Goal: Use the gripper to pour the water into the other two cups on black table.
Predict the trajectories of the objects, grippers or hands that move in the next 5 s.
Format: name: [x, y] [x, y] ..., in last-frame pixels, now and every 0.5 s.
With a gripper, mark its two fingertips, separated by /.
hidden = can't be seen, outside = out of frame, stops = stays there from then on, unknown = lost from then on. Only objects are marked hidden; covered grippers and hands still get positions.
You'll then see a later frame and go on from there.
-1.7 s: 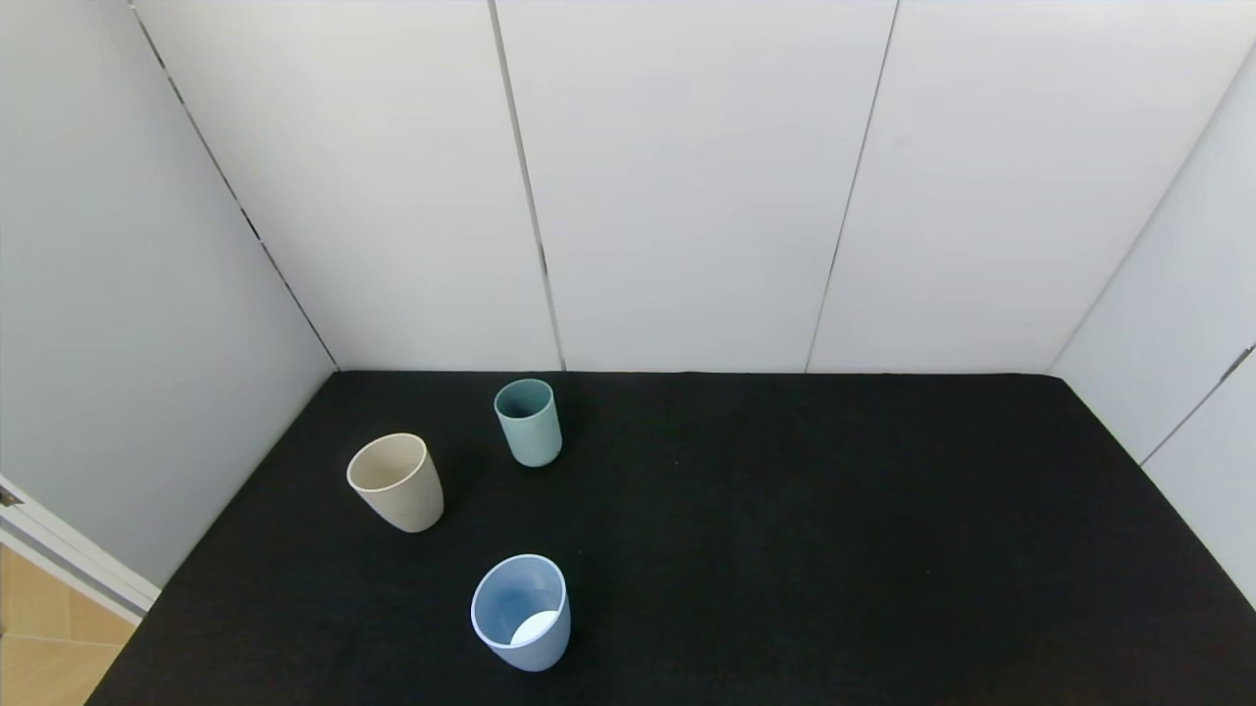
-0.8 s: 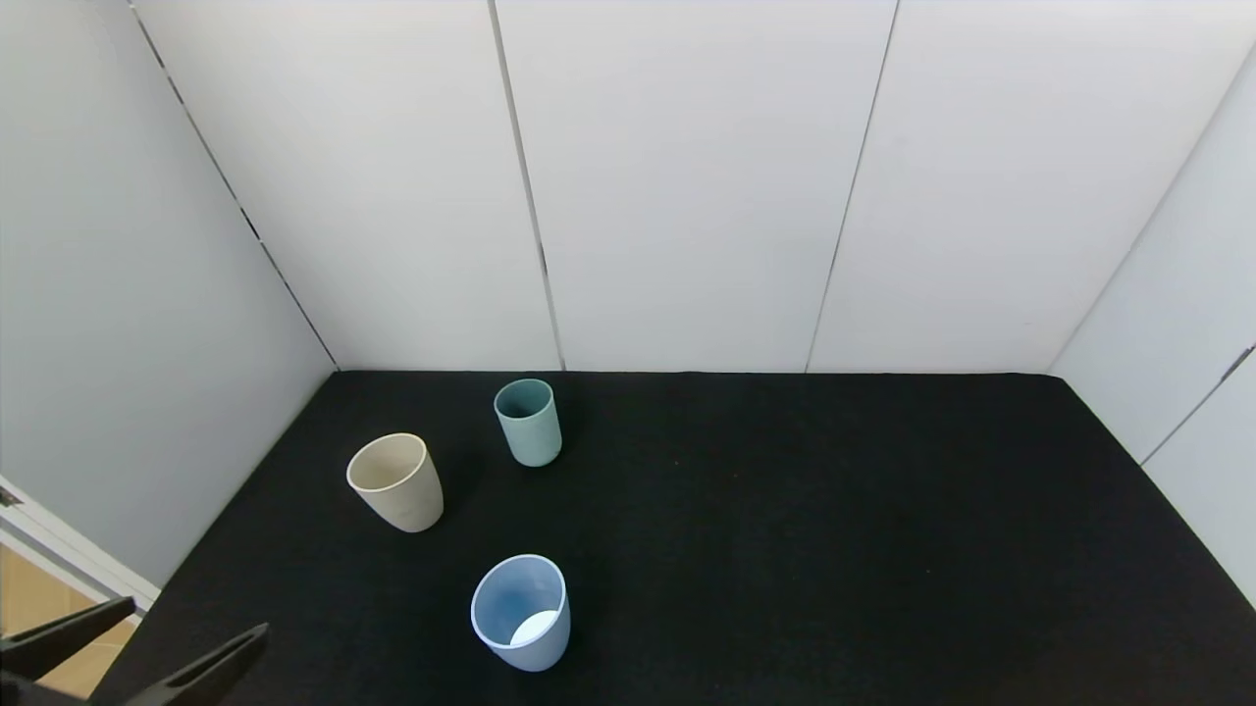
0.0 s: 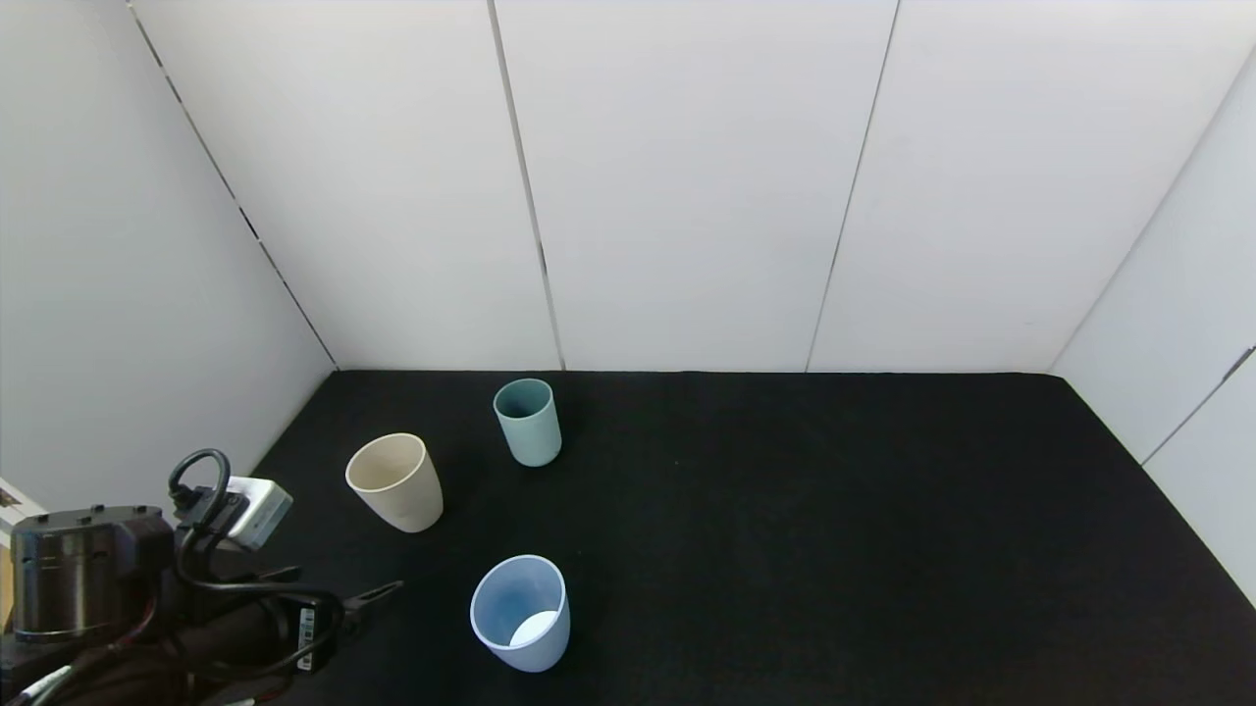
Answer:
robot's left gripper: [290, 577]/[388, 590] [330, 554]/[419, 565] [346, 539]/[430, 551] [334, 527]/[419, 537] [344, 506]/[425, 516] [352, 490]/[432, 499] [355, 478]/[434, 486] [360, 474]/[438, 483] [371, 476]/[428, 482] [369, 481]/[426, 488] [370, 453]/[426, 466]

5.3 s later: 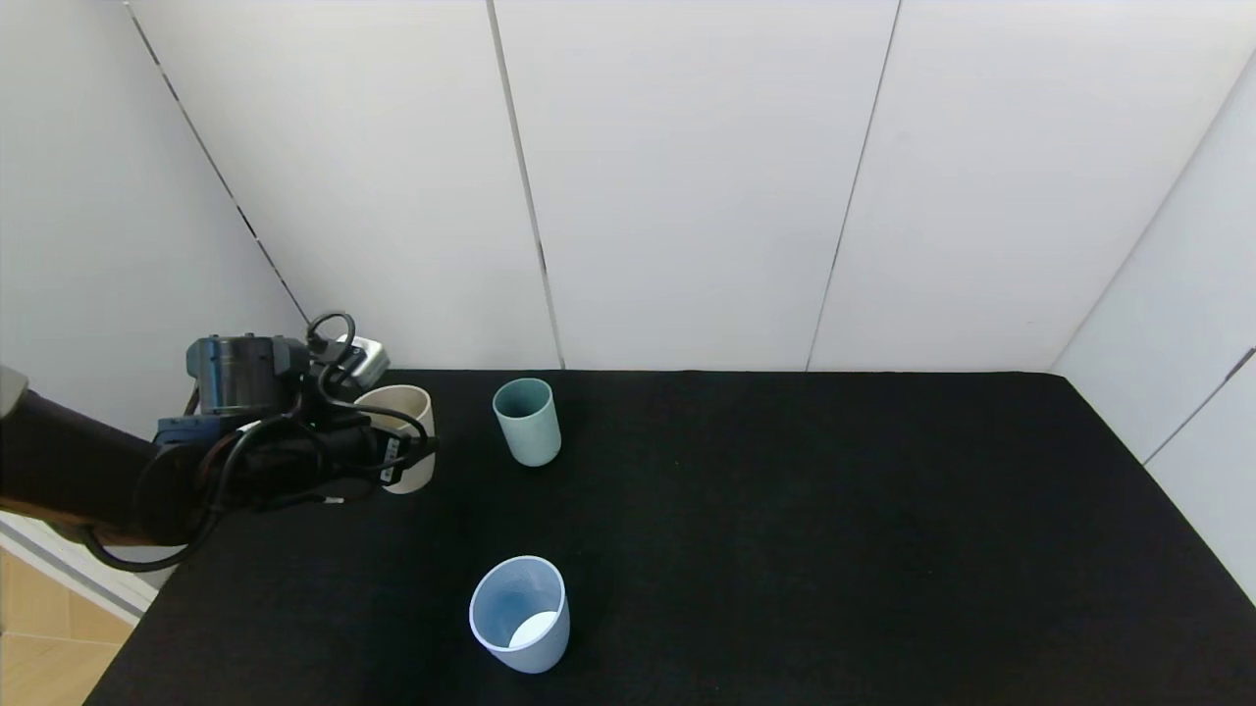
beige cup: [395, 439] [415, 410] [428, 397] [439, 401] [442, 401] [445, 398] [446, 395] [438, 394] [436, 392] [436, 392] [451, 396]
robot's left gripper: [371, 429]/[427, 445] [388, 394]/[439, 417] [400, 376]/[447, 404] [414, 378]/[455, 415] [427, 375]/[463, 418] [429, 370]/[460, 419] [437, 360]/[465, 412] stops

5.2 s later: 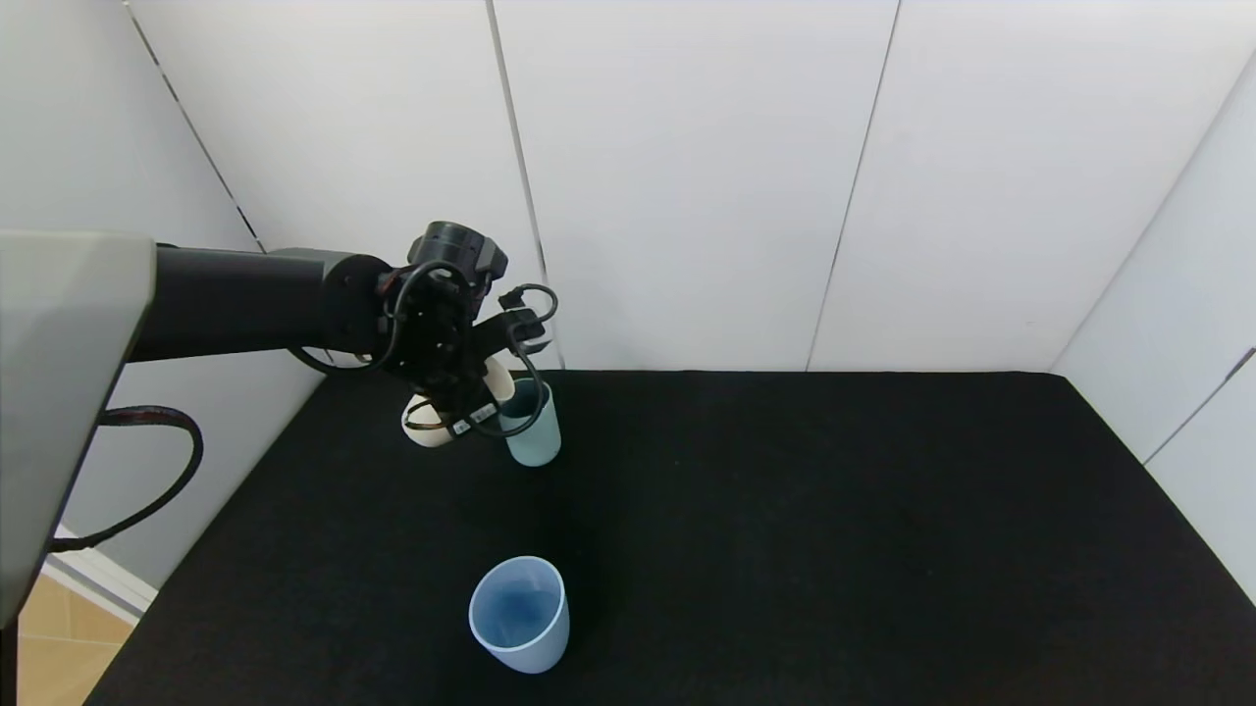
beige cup: [457, 398] [418, 425] [391, 468] [374, 526] [388, 574] [404, 581] [415, 576] [429, 567] [430, 564] [430, 564] [429, 553]
robot's left gripper: [441, 366]/[473, 417] [421, 390]/[458, 439] [354, 423]/[394, 483] [343, 482]/[378, 560] [361, 517]/[387, 606] [380, 523]/[398, 611] [407, 518]/[420, 603] [425, 509]/[429, 593] [426, 507]/[426, 592] [423, 511]/[424, 597] [434, 531]/[445, 619]

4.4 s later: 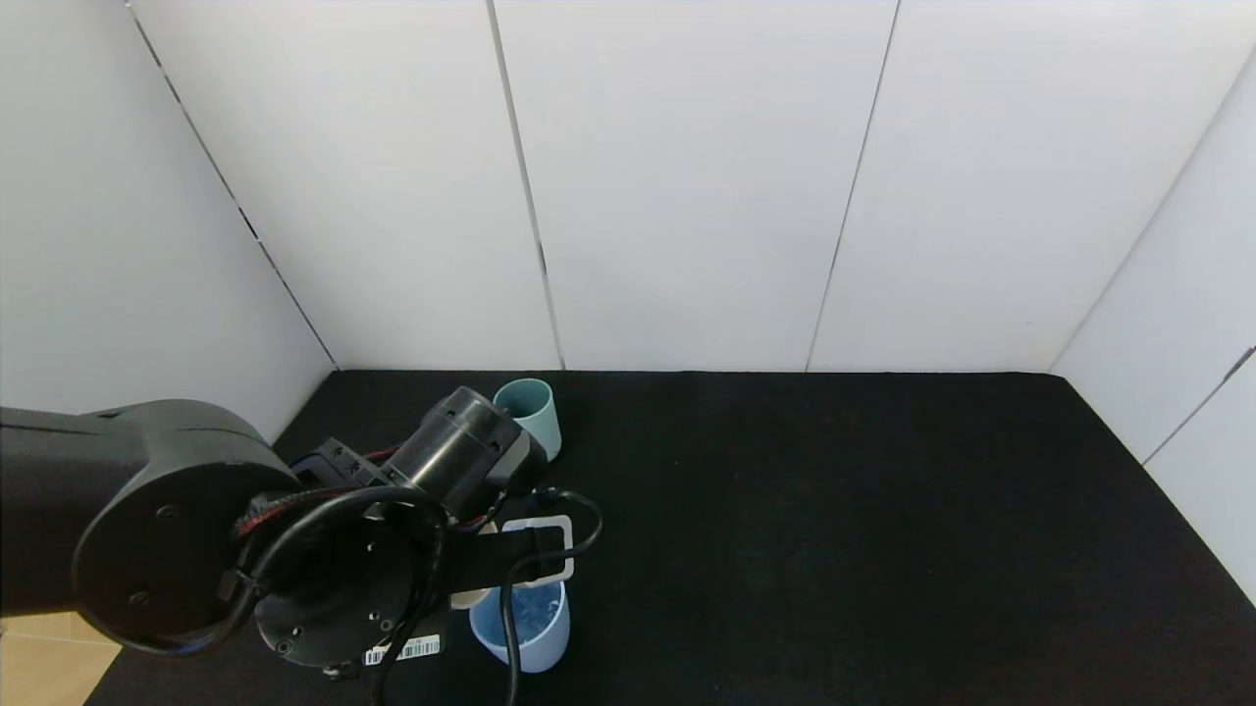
beige cup: [430, 567] [429, 555] [428, 544] [422, 496] [413, 444] [403, 448] [397, 453] [413, 467] [416, 475] stops
robot's left gripper: [424, 509]/[424, 596] [431, 524]/[438, 611] [413, 529]/[434, 613] [415, 467]/[462, 523] [391, 407]/[451, 431] [356, 413]/[417, 425] [376, 441]/[432, 450] [393, 463]/[446, 470] [393, 468]/[445, 475] stops

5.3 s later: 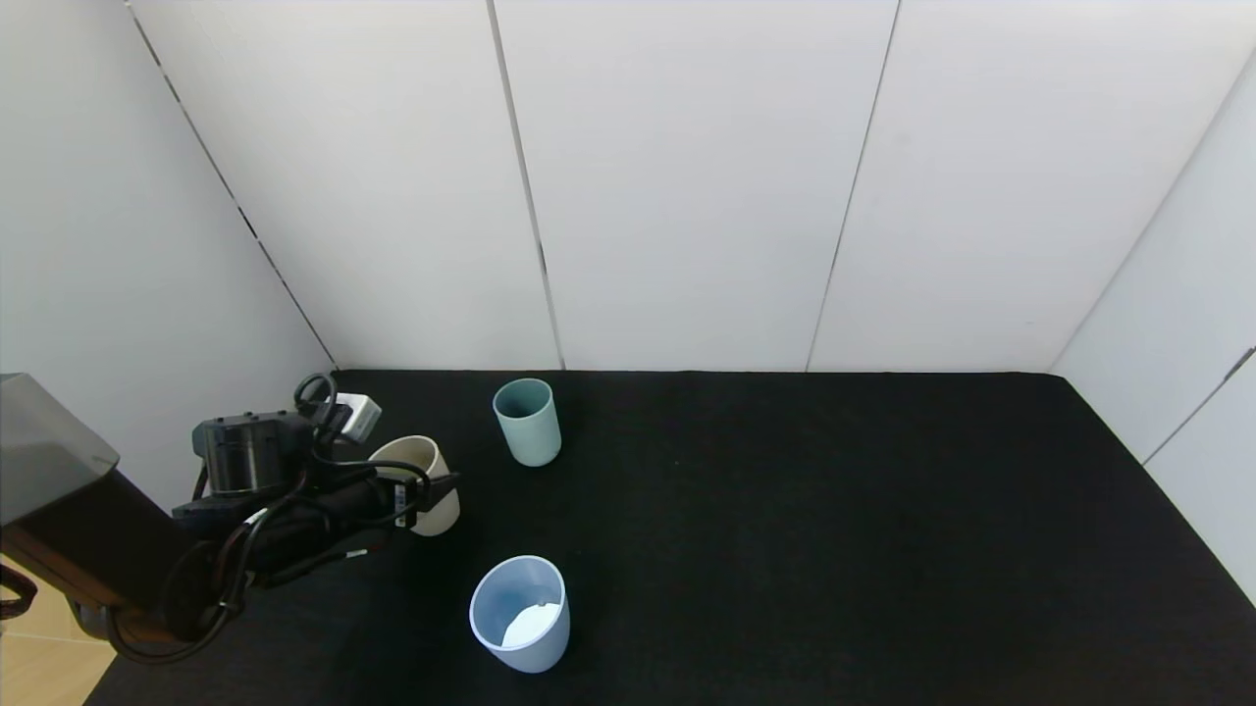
robot's left gripper: [384, 473]/[448, 480] [378, 468]/[448, 476] [361, 448]/[438, 457] [327, 414]/[412, 425] [261, 406]/[362, 420] [140, 460]/[266, 482] [23, 606]/[166, 649] outside outside outside outside

